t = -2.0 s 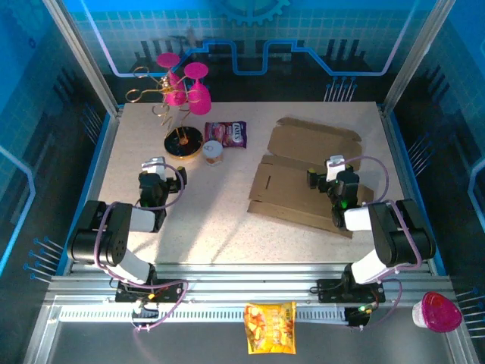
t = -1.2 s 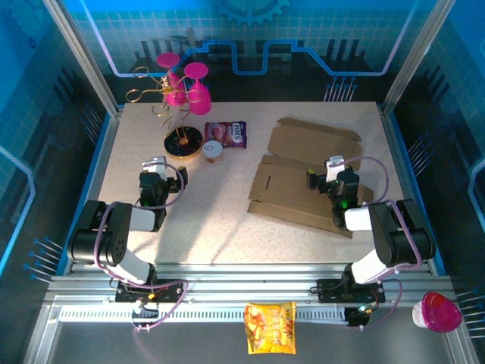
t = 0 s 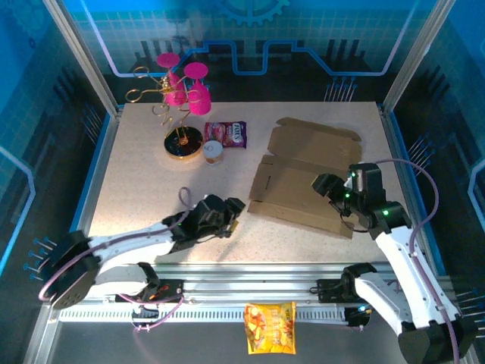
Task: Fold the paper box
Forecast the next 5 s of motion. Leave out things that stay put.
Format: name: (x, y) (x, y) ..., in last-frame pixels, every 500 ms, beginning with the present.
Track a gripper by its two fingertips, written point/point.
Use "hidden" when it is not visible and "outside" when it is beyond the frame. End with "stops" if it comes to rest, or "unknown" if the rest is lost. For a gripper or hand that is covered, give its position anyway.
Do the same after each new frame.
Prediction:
brown cardboard box: (311, 177) (311, 177) (311, 174) (313, 170) (314, 165) (309, 159) (305, 146) (303, 137) (297, 162) (300, 171) (299, 173)
robot's left gripper: (237, 221)/(244, 207) (268, 226)/(272, 213) (275, 212)/(275, 211) (281, 200)/(281, 200) (283, 199)/(283, 198) (282, 197)/(282, 197) (221, 147)/(225, 133) (180, 150)/(187, 137) (213, 155)/(226, 147) (241, 124)/(253, 114) (258, 136)/(268, 125)
robot's right gripper: (316, 183)/(329, 195) (315, 190)/(326, 204) (315, 194)/(325, 207) (316, 209)/(319, 225) (309, 202)/(310, 213) (306, 197)/(306, 198) (321, 131)/(322, 131) (319, 105)/(319, 106) (301, 120)/(301, 120) (308, 128)/(308, 128) (307, 128)/(307, 128)

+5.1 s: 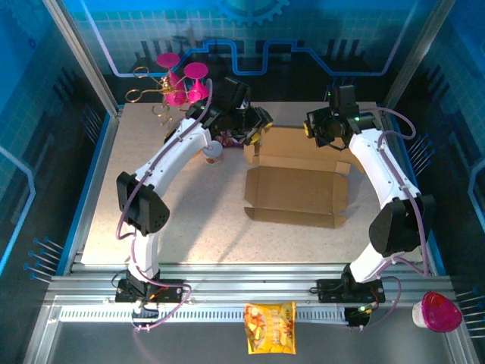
brown cardboard box: (299, 173) (296, 174) (289, 179) (289, 179) (288, 179) (286, 176) (287, 175) (288, 175) (290, 174) (293, 174) (294, 175)
robot's left gripper: (259, 136)/(270, 125) (265, 131)/(265, 131) (257, 140)/(257, 139) (255, 138)/(255, 138) (252, 139)/(253, 139) (250, 141)/(250, 141) (247, 144)/(251, 136) (204, 161)/(206, 157) (228, 171)/(231, 165) (242, 172)/(244, 165) (246, 179)/(248, 171)
robot's right gripper: (306, 128)/(306, 129) (304, 131)/(304, 131) (303, 133)/(304, 144) (291, 131)/(290, 142) (286, 130)/(286, 138) (285, 124)/(284, 132) (284, 131)/(284, 131) (306, 120)/(306, 121) (307, 129)/(307, 129) stops

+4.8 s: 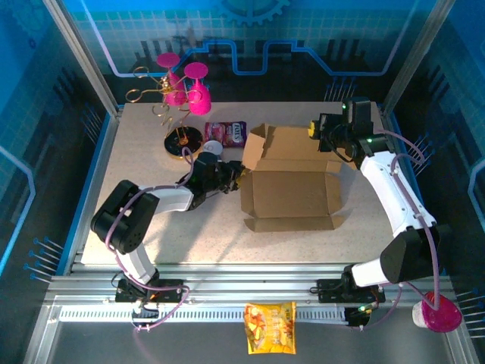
brown cardboard box: (294, 175) (295, 176) (296, 176) (296, 175) (296, 177) (300, 179) (304, 184) (305, 184) (306, 181) (305, 180) (304, 177)
robot's left gripper: (245, 176)/(247, 169) (244, 180)/(247, 170) (249, 182)/(253, 174) (253, 177)/(254, 176) (242, 183)/(249, 174) (212, 181)/(217, 173) (214, 183)/(220, 177) (231, 172)/(240, 167) (244, 168)/(253, 165) (240, 172)/(249, 169) (241, 173)/(250, 170)
robot's right gripper: (310, 128)/(310, 128) (311, 127)/(310, 128) (310, 128)/(310, 129) (310, 129)/(310, 130) (308, 127)/(308, 127) (299, 131)/(299, 131) (295, 140)/(295, 140) (294, 138)/(294, 138) (292, 133)/(292, 134) stops

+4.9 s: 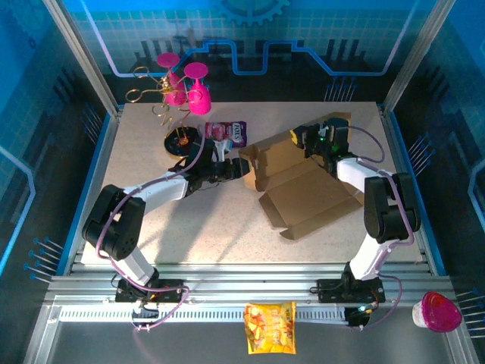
brown cardboard box: (304, 177) (305, 178) (308, 180) (307, 179) (306, 178) (304, 175) (297, 167) (290, 159) (285, 155) (287, 156) (296, 172)
robot's left gripper: (241, 171)/(250, 168) (238, 172)/(248, 169) (239, 177)/(247, 175) (250, 182)/(258, 181) (242, 180)/(251, 183) (239, 178)/(248, 183) (244, 167)/(253, 172) (243, 164)/(252, 168) (242, 161)/(252, 164) (238, 156)/(249, 158) (248, 171)/(259, 174)
robot's right gripper: (291, 132)/(291, 132) (293, 138)/(293, 138) (293, 140)/(293, 140) (293, 139)/(293, 140) (292, 138)/(292, 139) (291, 138)/(291, 138) (284, 125)/(284, 126) (284, 125)/(284, 126) (279, 128)/(278, 128) (281, 129)/(281, 129) (294, 143)/(294, 144)

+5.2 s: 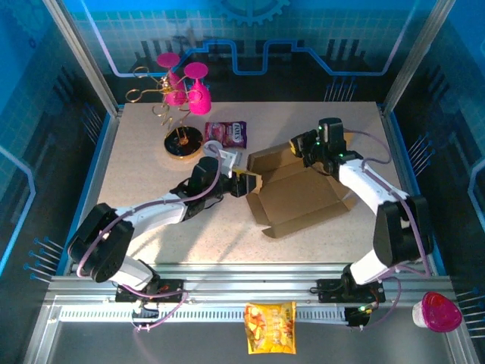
brown cardboard box: (301, 182) (296, 181) (298, 181) (300, 179) (303, 178) (305, 177) (308, 177) (310, 177) (310, 176) (310, 174) (309, 171)
robot's left gripper: (246, 174)/(257, 178) (233, 168)/(244, 171) (231, 170)/(239, 172) (243, 173)/(251, 175) (249, 174)/(258, 176) (251, 174)/(260, 177) (254, 175)/(264, 179) (257, 181)/(267, 184) (261, 173)/(271, 175) (260, 170)/(266, 171) (260, 168)/(264, 168)
robot's right gripper: (291, 144)/(291, 144) (285, 137)/(285, 138) (286, 135)/(286, 135) (285, 134)/(285, 134) (287, 134)/(287, 134) (288, 134)/(288, 135) (293, 139)/(293, 139) (295, 139)/(295, 139) (296, 139)/(296, 139) (297, 137)/(297, 138) (299, 136)/(299, 137)

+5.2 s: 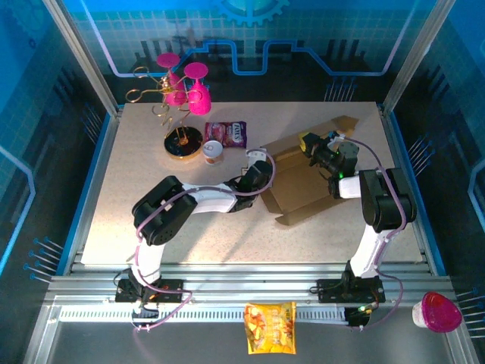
brown cardboard box: (308, 170) (303, 160) (299, 161) (294, 166) (293, 169) (293, 169) (292, 168) (292, 167) stops
robot's left gripper: (258, 165)/(266, 166) (256, 162)/(257, 162) (253, 161)/(254, 161) (248, 167)/(248, 167) (245, 168)/(252, 167) (244, 166)/(254, 164) (243, 162)/(251, 162) (244, 160)/(245, 160) (241, 159)/(242, 159) (236, 142)/(237, 142) (236, 145)/(237, 145)
robot's right gripper: (299, 136)/(299, 136) (298, 133)/(298, 133) (292, 129)/(292, 130) (281, 131)/(281, 132) (282, 133)/(282, 134) (281, 133)/(281, 133) (281, 133)/(281, 133) (282, 130)/(282, 131) (287, 129)/(287, 141) (329, 107)/(332, 120) (337, 88)/(343, 99)

